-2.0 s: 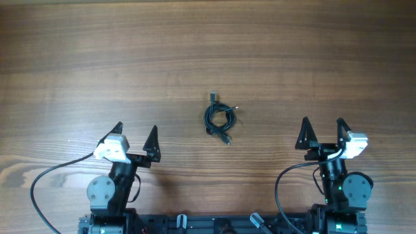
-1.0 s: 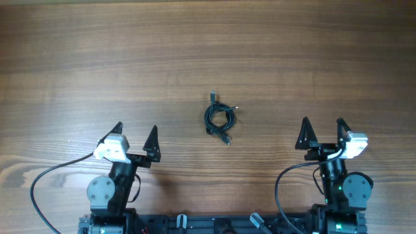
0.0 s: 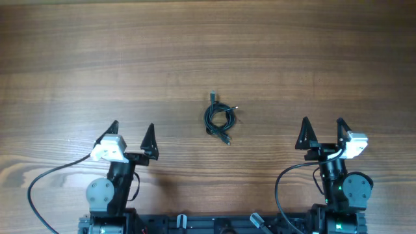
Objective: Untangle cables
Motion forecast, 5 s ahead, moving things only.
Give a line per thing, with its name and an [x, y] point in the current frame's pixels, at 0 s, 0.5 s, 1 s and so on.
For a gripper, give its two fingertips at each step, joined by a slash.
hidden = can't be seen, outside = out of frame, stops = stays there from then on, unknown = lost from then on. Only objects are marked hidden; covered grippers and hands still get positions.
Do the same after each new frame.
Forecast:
black cable bundle: [220, 118] [220, 118] [220, 118] [220, 118] [220, 118] [220, 118] [220, 118] [219, 119] [206, 122] [195, 129] [196, 134]
robot's left gripper: [116, 121]/[150, 123] [114, 116]/[148, 119] [145, 97]/[176, 99] [187, 102]/[214, 106] [188, 113]/[207, 113] [195, 113]/[209, 113] [198, 114]/[207, 114] [205, 119]/[210, 119] [201, 120]/[201, 120] [190, 131]/[191, 129] [181, 124]/[207, 110]

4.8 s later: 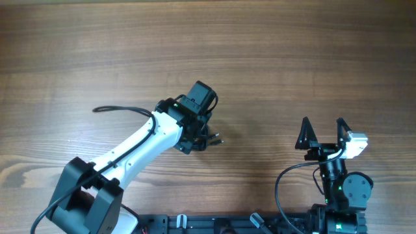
black cable bundle: [196, 135] [196, 134] [197, 136] [198, 137] [198, 137] [198, 137] [197, 134] [202, 117] [204, 106] [206, 107] [212, 122]
robot's left gripper: [186, 142]/[201, 119] [169, 100]/[194, 105] [171, 116]/[186, 124] [171, 121]/[187, 130] [177, 111]/[193, 120] [178, 123]/[191, 131] [187, 128]/[187, 128] [186, 122]/[186, 122] [185, 101]/[186, 101] [188, 103]/[188, 103] [191, 123]/[191, 123]
robot's right gripper: [305, 118]/[337, 119] [305, 118]/[337, 119] [305, 118]/[337, 119] [305, 118]/[337, 119] [305, 118]/[337, 119] [305, 118]/[337, 119] [305, 118]/[337, 119] [305, 118]/[337, 119] [290, 124]/[299, 126] [280, 114]/[289, 113] [228, 123]/[234, 117]

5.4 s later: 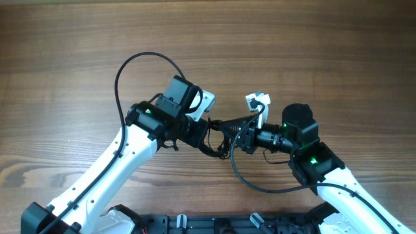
black cable bundle: [216, 138] [218, 125] [213, 121] [207, 114] [206, 110] [206, 107] [207, 106] [210, 111] [209, 111] [212, 112] [219, 117]
robot's left gripper: [203, 131]/[203, 131] [206, 120]/[206, 120] [211, 122]/[211, 122] [190, 106]/[190, 106] [201, 113]/[201, 113] [202, 109]/[202, 109] [196, 107]/[196, 107] [202, 114]/[202, 113] [188, 109]/[188, 109] [204, 114]/[204, 114] [212, 111]/[213, 111]
robot's right gripper: [220, 126]/[220, 125] [216, 130]/[216, 130] [213, 127]/[229, 124] [210, 132]/[230, 120] [192, 141]/[209, 123] [189, 141]/[213, 117] [188, 141]/[212, 126] [182, 126]/[191, 120] [190, 131]/[190, 131] [214, 108]/[214, 108] [214, 118]/[214, 118]

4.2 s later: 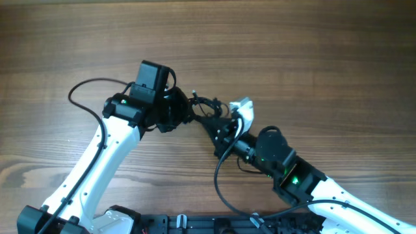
black cable bundle: [208, 110] [215, 114] [221, 118] [226, 122] [206, 111] [202, 115] [197, 122] [198, 121] [200, 120] [203, 114] [205, 108]
robot's left gripper: [191, 110]/[191, 110] [211, 111]/[211, 111] [216, 113]/[216, 113] [224, 117]/[224, 117] [199, 99]/[199, 99] [182, 96]/[182, 96] [177, 106]/[177, 106] [177, 106]/[177, 106] [179, 107]/[179, 107] [191, 100]/[191, 99] [193, 97]/[193, 97]
robot's right gripper: [202, 119]/[202, 119] [213, 116]/[213, 116] [217, 120]/[217, 120] [215, 117]/[230, 117] [224, 126]/[249, 121] [214, 136]/[238, 141] [199, 127]/[221, 134] [209, 127]/[230, 141] [202, 124]/[221, 139] [194, 125]/[210, 140] [192, 129]/[210, 142]

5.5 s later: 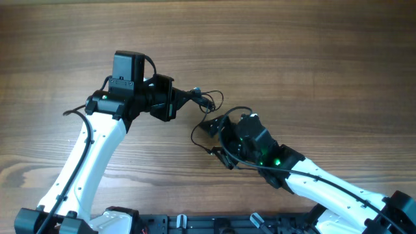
black cable bundle: [205, 106] [206, 106] [208, 105] [206, 101] [204, 97] [202, 96] [211, 100] [208, 101] [211, 91] [212, 89] [216, 91]
robot's left gripper: [192, 95]/[192, 95] [192, 95]/[192, 95] [204, 102]/[204, 102] [206, 93]/[206, 92] [193, 86]/[193, 86] [193, 86]/[193, 86] [202, 91]/[202, 91] [207, 84]/[207, 84] [208, 76]/[208, 76] [207, 80]/[207, 79] [214, 84]/[214, 83]
robot's right gripper: [201, 125]/[213, 149] [208, 113]/[211, 142] [208, 109]/[209, 138] [206, 117]/[218, 139] [224, 120]/[242, 139] [223, 102]/[233, 125] [220, 102]/[228, 125] [201, 116]/[211, 136] [202, 137]/[220, 152] [222, 103]/[232, 123] [219, 99]/[227, 122]

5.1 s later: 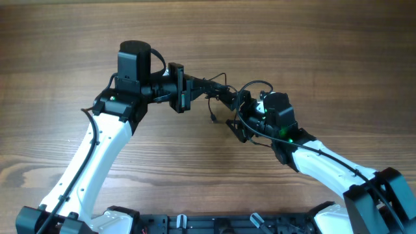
black cable bundle: [218, 92] [219, 90] [218, 88] [206, 86] [200, 87] [201, 93] [203, 100] [203, 107] [199, 111] [196, 116] [202, 113]
robot's left gripper: [214, 84]/[214, 84] [214, 84]/[215, 84] [217, 80]/[217, 80] [193, 72]/[193, 72] [192, 78]/[192, 78] [189, 87]/[189, 87] [202, 94]/[202, 94] [203, 95]/[203, 95] [203, 95]/[203, 95] [182, 86]/[182, 86] [186, 101]/[198, 82]
robot's right gripper: [220, 97]/[227, 121] [208, 101]/[215, 123] [201, 117]/[214, 136] [244, 113]/[265, 129] [287, 93]/[316, 105] [230, 116]/[244, 106] [196, 125]/[211, 116] [204, 113]/[210, 110] [205, 116]/[205, 116] [203, 133]/[204, 133] [205, 133]/[206, 132]

